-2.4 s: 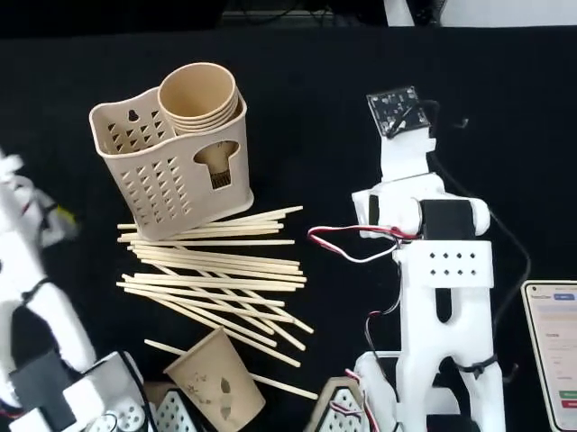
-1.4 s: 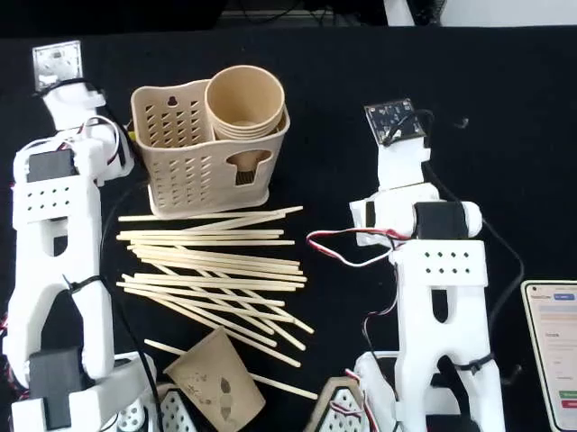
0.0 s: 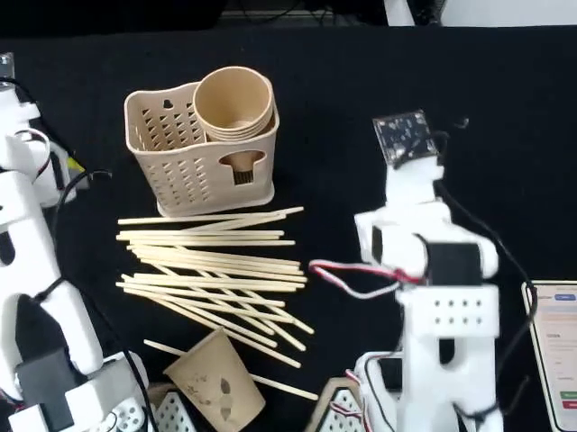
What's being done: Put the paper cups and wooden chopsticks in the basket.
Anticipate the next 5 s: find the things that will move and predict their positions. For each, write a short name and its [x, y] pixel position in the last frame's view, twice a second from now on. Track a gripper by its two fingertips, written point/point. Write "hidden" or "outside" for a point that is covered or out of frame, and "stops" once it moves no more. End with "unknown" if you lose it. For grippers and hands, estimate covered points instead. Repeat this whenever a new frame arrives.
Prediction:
brown paper cup: [215, 381] [220, 381] [219, 381] [219, 382] [219, 382] [219, 384] [237, 358] [258, 339] [265, 353] [265, 364] [320, 356]
wooden chopstick: [231, 369] [231, 369] [231, 369] [231, 369] [231, 369] [235, 366] [236, 366] [234, 372] [232, 381] [229, 390] [232, 387]
left gripper: [87, 200]/[97, 191] [171, 293]/[195, 294] [198, 336]/[223, 344] [207, 349]/[235, 362] [210, 354]/[241, 370] [213, 358]/[233, 363] [224, 346]/[235, 344] [236, 336]/[247, 334] [243, 344]/[254, 342] [236, 355]/[260, 362] [244, 368]/[266, 380]
right gripper: [379, 229]/[391, 228] [392, 227]/[405, 227] [406, 227]/[419, 228] [463, 234]/[475, 239] [479, 237]/[492, 243] [480, 237]/[493, 242] [481, 236]/[493, 241] [481, 236]/[493, 241] [481, 236]/[493, 241] [481, 236]/[493, 241] [514, 258]/[525, 265]

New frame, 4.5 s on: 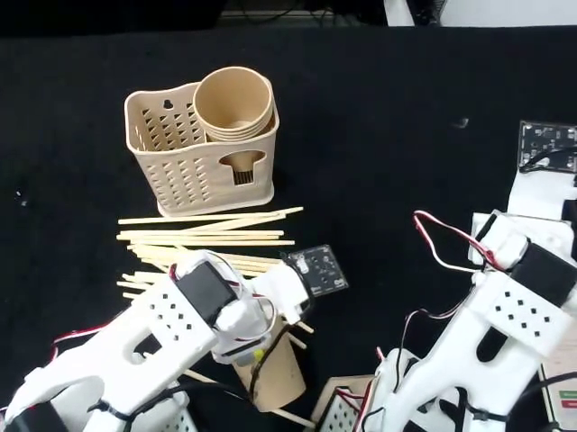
brown paper cup: [265, 364] [320, 356] [331, 355] [316, 363] [289, 375] [253, 377] [235, 364] [250, 311] [285, 125] [245, 45] [237, 79]
wooden chopstick: [229, 390] [232, 387] [233, 387] [233, 387] [228, 393] [223, 398] stops
left gripper: [236, 355]/[260, 362] [244, 368]/[266, 380] [219, 322]/[242, 329] [175, 288]/[197, 292] [154, 280]/[174, 280] [104, 278]/[122, 269] [101, 279]/[119, 270] [101, 279]/[119, 270] [114, 272]/[130, 261] [126, 279]/[139, 268] [126, 279]/[139, 268]
right gripper: [481, 236]/[493, 241] [514, 258]/[525, 265] [460, 281]/[469, 268] [397, 306]/[398, 290] [323, 375]/[312, 352] [285, 393]/[280, 367] [264, 377]/[263, 364] [274, 329]/[278, 319] [314, 110]/[328, 103] [269, 52]/[281, 47] [261, 77]/[277, 72]

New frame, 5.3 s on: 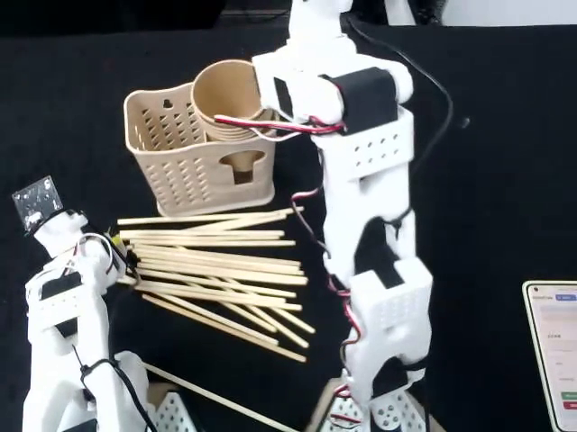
wooden chopstick: [221, 400] [221, 400] [221, 400] hidden hidden [241, 369] hidden hidden [245, 365] [245, 365] hidden
wooden chopstick: [224, 328] [224, 328] hidden [224, 328] hidden [224, 328] hidden hidden [217, 349] [219, 350] hidden
wooden chopstick: [208, 293] [208, 293] [208, 293] [208, 293] [208, 293] [208, 293] [208, 294] [208, 295] [204, 305] stops
wooden chopstick: [209, 294] [209, 294] [209, 294] [209, 294] [209, 294] [209, 294] [209, 295] [209, 296] [209, 312] [209, 312] hidden
left gripper: [126, 279]/[139, 268] [126, 279]/[139, 268] [61, 315]/[68, 297] [56, 319]/[62, 301] stops
right gripper: [256, 92]/[274, 86] [234, 214]/[256, 196] [225, 355]/[236, 329] [227, 394]/[232, 368] [229, 383]/[233, 367] [231, 361]/[240, 339] [225, 368]/[234, 338] [225, 353]/[234, 320] [231, 342]/[238, 326] [242, 362]/[252, 335] [236, 362]/[245, 338]

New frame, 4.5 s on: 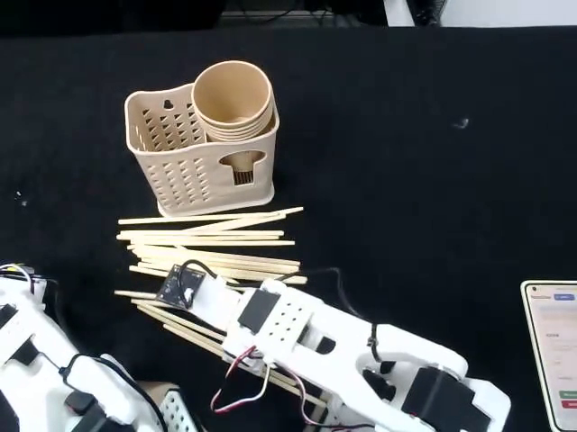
wooden chopstick: [245, 365] hidden hidden hidden hidden [234, 313] [236, 323] [239, 339] [240, 345] stops
wooden chopstick: [219, 350] hidden hidden hidden hidden [242, 317] [248, 329] [259, 348] [263, 357] stops
right gripper: [242, 362]/[252, 335] [236, 362]/[245, 338] [231, 362]/[238, 342] [225, 362]/[231, 346] [229, 345]/[235, 331] [233, 329]/[238, 317] [230, 324]/[237, 309] [221, 328]/[233, 304] [222, 327]/[233, 303] [227, 323]/[236, 304] [228, 329]/[236, 308]

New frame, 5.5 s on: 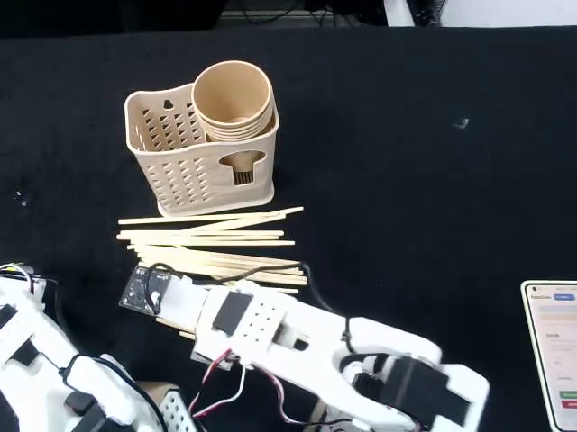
wooden chopstick: [241, 344] [240, 345] [240, 346] [238, 347] [234, 347] [241, 306] [248, 330] [215, 373] [207, 382] stops
wooden chopstick: hidden hidden hidden [204, 327] [199, 320] [203, 262] [156, 125] [150, 72] [144, 67] [157, 114] [160, 123]
wooden chopstick: hidden hidden hidden [204, 324] [201, 319] [202, 260] [162, 143] [151, 83] [140, 68] [146, 115] [148, 124]
left gripper: [54, 320]/[59, 302] [54, 320]/[59, 302] [54, 320]/[59, 302] [54, 320]/[59, 302] [54, 320]/[59, 302] [54, 320]/[59, 302] [66, 305]/[75, 289] [82, 294]/[92, 279] [85, 292]/[96, 277] [83, 293]/[94, 279] [62, 312]/[70, 295]
right gripper: [220, 351]/[231, 319] [219, 347]/[227, 321] [217, 343]/[224, 324] [214, 337]/[219, 324] [207, 329]/[211, 318] [197, 260]/[204, 252] [153, 141]/[169, 127] [115, 31]/[137, 21] [122, 49]/[137, 36] [180, 152]/[202, 134] [202, 332]/[214, 307]

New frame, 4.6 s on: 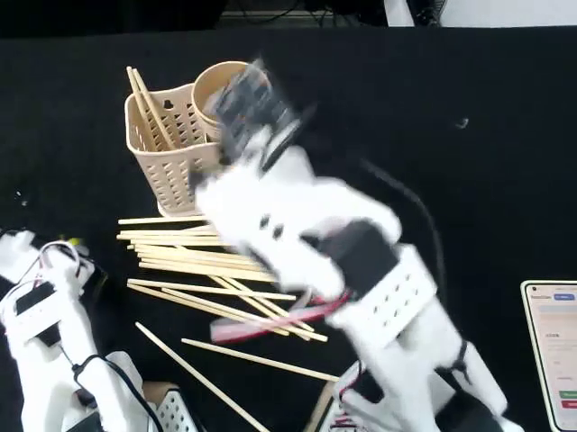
wooden chopstick: [207, 382] [207, 382] [213, 371] [223, 354] [226, 325] [198, 233] [186, 88] [172, 71] [164, 88] [162, 108] [160, 128]
wooden chopstick: [259, 360] hidden hidden [264, 355] hidden hidden [192, 137] [176, 129] [171, 129] [167, 127] [164, 124]
left gripper: [83, 293]/[94, 279] [60, 315]/[67, 297] [56, 320]/[61, 302] [56, 320]/[61, 302] [56, 320]/[61, 302] [57, 319]/[62, 301] [61, 313]/[68, 296] stops
right gripper: [191, 173]/[215, 153] [204, 351]/[215, 325] [213, 377]/[221, 353] [220, 358]/[226, 342] [221, 328]/[226, 318] [194, 246]/[203, 237] [178, 84]/[196, 79] [158, 41]/[176, 37] [166, 108]/[182, 100] [193, 207]/[207, 192] [220, 306]/[232, 284]

